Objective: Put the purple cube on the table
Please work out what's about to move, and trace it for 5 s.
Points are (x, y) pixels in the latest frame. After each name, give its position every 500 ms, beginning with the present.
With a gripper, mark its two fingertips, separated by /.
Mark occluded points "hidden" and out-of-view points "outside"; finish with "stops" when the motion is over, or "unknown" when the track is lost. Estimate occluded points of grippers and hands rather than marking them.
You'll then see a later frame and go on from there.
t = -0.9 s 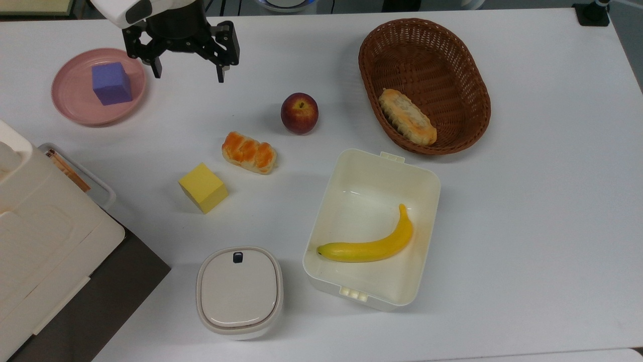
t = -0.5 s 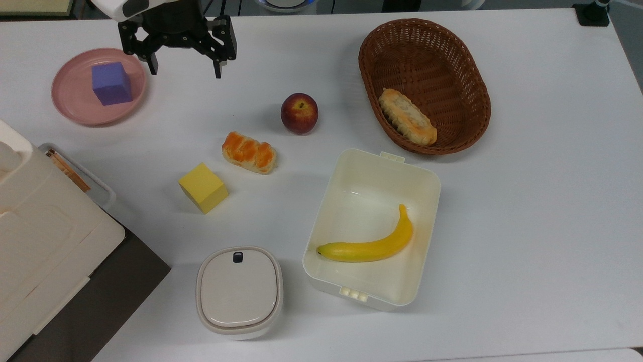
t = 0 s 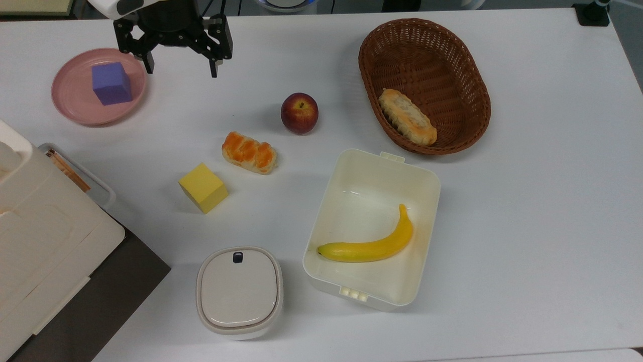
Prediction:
purple cube: (111, 83) (111, 83) (111, 83) (111, 83) (111, 83) (111, 83) (109, 83) (102, 79) (145, 95) (187, 137) (202, 143)
gripper: (153, 69)/(211, 72) (147, 68)/(205, 70) (111, 51)/(166, 47) (87, 50)/(135, 40) (80, 66)/(124, 57) (81, 78)/(123, 69) (92, 83)/(117, 78) (86, 75)/(112, 70) (127, 89)/(154, 86) (155, 101)/(202, 99) (155, 73)/(209, 72)

